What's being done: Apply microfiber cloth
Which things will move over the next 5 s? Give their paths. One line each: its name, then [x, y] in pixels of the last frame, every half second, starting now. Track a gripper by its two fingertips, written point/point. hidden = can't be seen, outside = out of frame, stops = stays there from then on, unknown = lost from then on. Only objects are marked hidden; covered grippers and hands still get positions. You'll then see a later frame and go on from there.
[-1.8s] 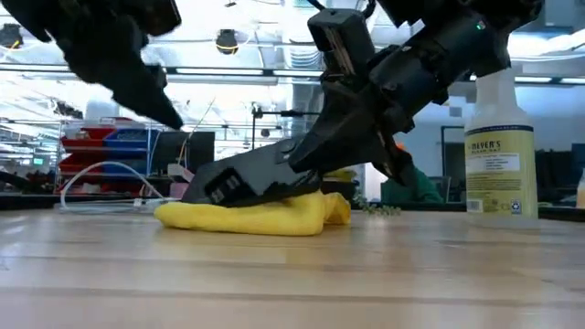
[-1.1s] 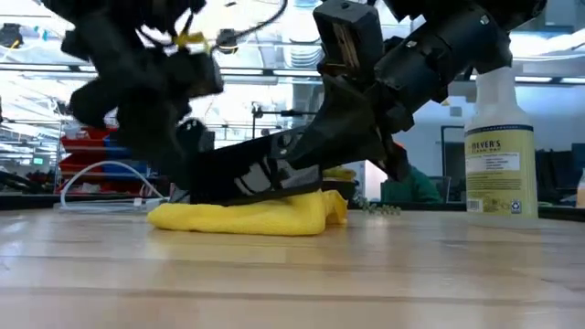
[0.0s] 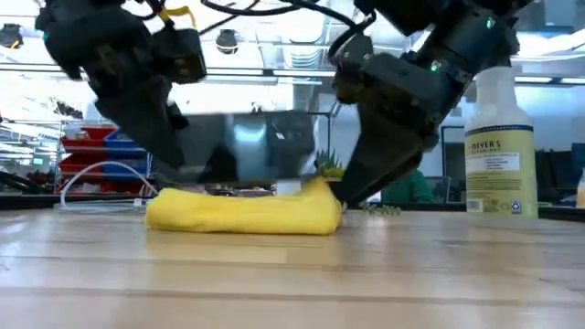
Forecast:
black smartphone: [234, 147] [175, 126] [172, 121] [168, 116] [167, 103] [172, 77] [168, 74] [174, 67] [182, 63] [170, 59] [169, 61]
yellow microfiber cloth: [245, 211] [245, 211] [257, 160] [270, 109] [270, 67] [236, 63] [224, 59] [242, 56] [271, 57] [232, 52] [223, 55]
left gripper: [176, 168]/[186, 159] [148, 135]/[154, 127] [144, 131]/[148, 122] [140, 126]/[142, 117] [145, 113]/[146, 103] [172, 82]/[171, 72] [180, 78]/[179, 68] [186, 71]/[186, 61] [189, 67]/[192, 58] [187, 71]/[186, 60] [185, 74]/[185, 63]
right gripper: [348, 205]/[333, 192] [292, 133]/[281, 111] [281, 103]/[280, 89] [270, 72]/[279, 67] [253, 48]/[271, 50] [222, 50]/[241, 53] [209, 50]/[228, 53] [222, 51]/[242, 53] [248, 54]/[266, 54] [207, 41]/[222, 48] [196, 45]/[212, 50]

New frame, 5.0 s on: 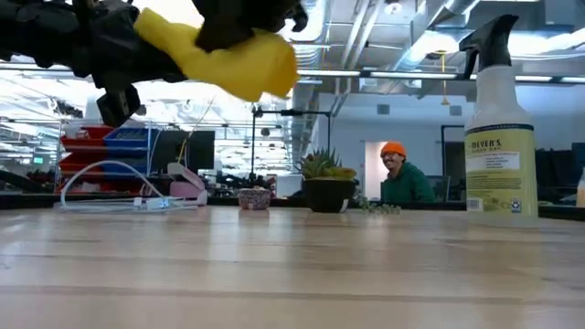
yellow microfiber cloth: [223, 55] [229, 51] [229, 50] [219, 45] [231, 33] [228, 30] [218, 30] [242, 40] [236, 62] [238, 59] [248, 58]
right gripper: [196, 45]/[212, 50] [205, 40]/[220, 45] [205, 37]/[220, 41] [194, 27]/[211, 31] [210, 16]/[226, 18] [206, 10]/[222, 11] [190, 7]/[209, 10] [204, 17]/[228, 28] [218, 47]/[233, 51] [218, 45]/[233, 48] [222, 43]/[239, 48]

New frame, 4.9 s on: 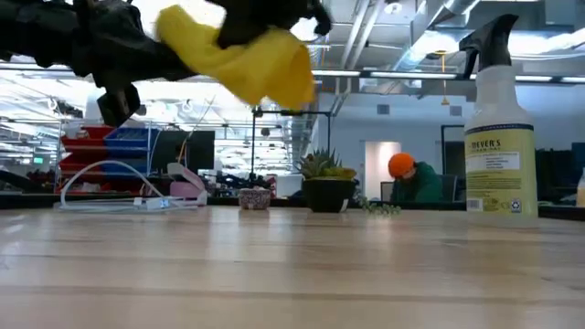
black smartphone: [170, 60] [181, 65] [173, 67] [171, 67] [188, 81] [181, 132] [188, 179] [188, 197] [190, 223] [190, 228] [190, 228]
yellow microfiber cloth: [239, 58] [280, 58] [230, 49] [241, 50] [349, 97] [388, 96] [397, 90] [399, 86] [418, 114] [448, 146] [478, 179]
left gripper: [183, 68]/[184, 58] [181, 65]/[179, 57] [178, 69]/[178, 60] [177, 70]/[177, 60] [173, 88]/[167, 76] [150, 135]/[156, 126] [126, 207]/[140, 197] [105, 219]/[148, 205] [92, 174]/[142, 166] [105, 156]/[149, 153] [124, 148]/[160, 148]
right gripper: [218, 43]/[232, 47] [240, 41]/[267, 52] [206, 38]/[226, 42] [221, 42]/[237, 43] [316, 99]/[328, 91] [351, 98]/[362, 90] [360, 90]/[370, 83] [361, 89]/[371, 82] [379, 114]/[390, 105] [343, 107]/[348, 86] [292, 91]/[288, 53]

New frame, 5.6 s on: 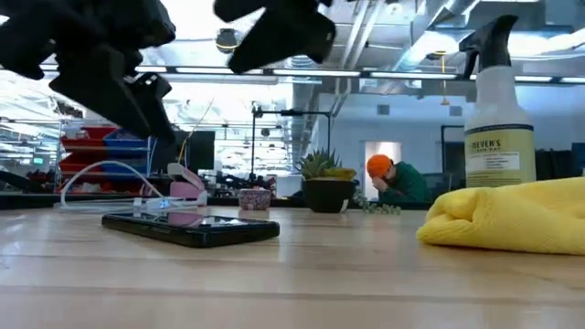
black smartphone: [190, 228] [189, 228] [184, 227] [175, 227] [143, 220] [136, 218] [170, 222] [175, 224] [176, 225] [179, 224] [183, 222]
left gripper: [146, 139]/[174, 142] [175, 160]/[186, 161] [168, 212]/[186, 215] [166, 196]/[181, 196] [137, 213]/[156, 211] [105, 201]/[124, 199] [135, 203]/[144, 201] [151, 202]/[161, 199] [136, 217]/[150, 214] stops
right gripper: [230, 71]/[218, 15] [193, 153]/[170, 114] [242, 207]/[223, 184] [245, 188]/[229, 151] [250, 224]/[228, 218] [172, 212]/[137, 195] [284, 185]/[270, 189] [231, 192]/[207, 179] [272, 202]/[257, 201] [218, 195]/[195, 178] [258, 221]/[242, 218]

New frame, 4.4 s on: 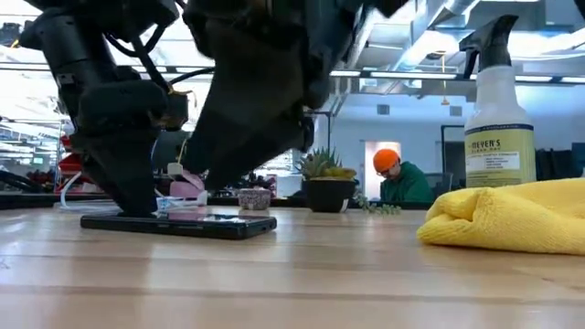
black smartphone: [178, 225] [182, 222] [185, 222] [185, 223] [176, 222] [165, 221] stops
left gripper: [137, 217]/[153, 214] [136, 217]/[150, 215] [145, 213]/[160, 204] [120, 219]/[132, 211] [109, 222]/[118, 218] [124, 197]/[130, 189] [136, 89]/[128, 54] [124, 38]/[99, 2] [139, 42]/[120, 1] [151, 49]/[138, 12] [154, 68]/[141, 37]
right gripper: [210, 190]/[186, 170] [250, 216]/[233, 210] [274, 216]/[258, 220] [275, 207]/[261, 212] [263, 210]/[248, 212] [263, 190]/[246, 190] [326, 67]/[317, 60] outside [523, 2]/[539, 0] [523, 18]/[544, 3] [503, 49]/[523, 28]

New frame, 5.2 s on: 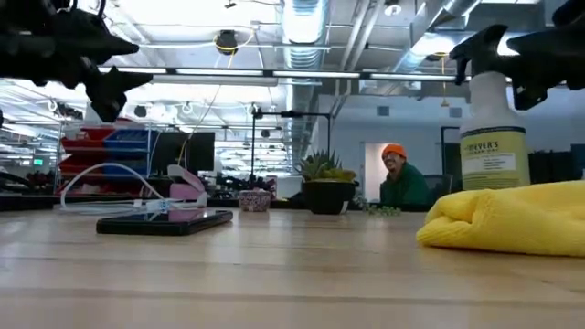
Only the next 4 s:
cleaner spray bottle: [493, 130] [489, 130] [477, 133] [471, 135] stops
left gripper: [153, 78]/[139, 48] [153, 104]/[140, 78] [153, 108]/[139, 85] [153, 109]/[140, 86] [153, 107]/[139, 84] [151, 105]/[137, 82] [156, 107]/[144, 86] [158, 109]/[148, 88] [159, 109]/[150, 88]
right gripper: [489, 62]/[507, 43] [494, 59]/[517, 37] [474, 77]/[489, 59] [467, 87]/[483, 69] stops

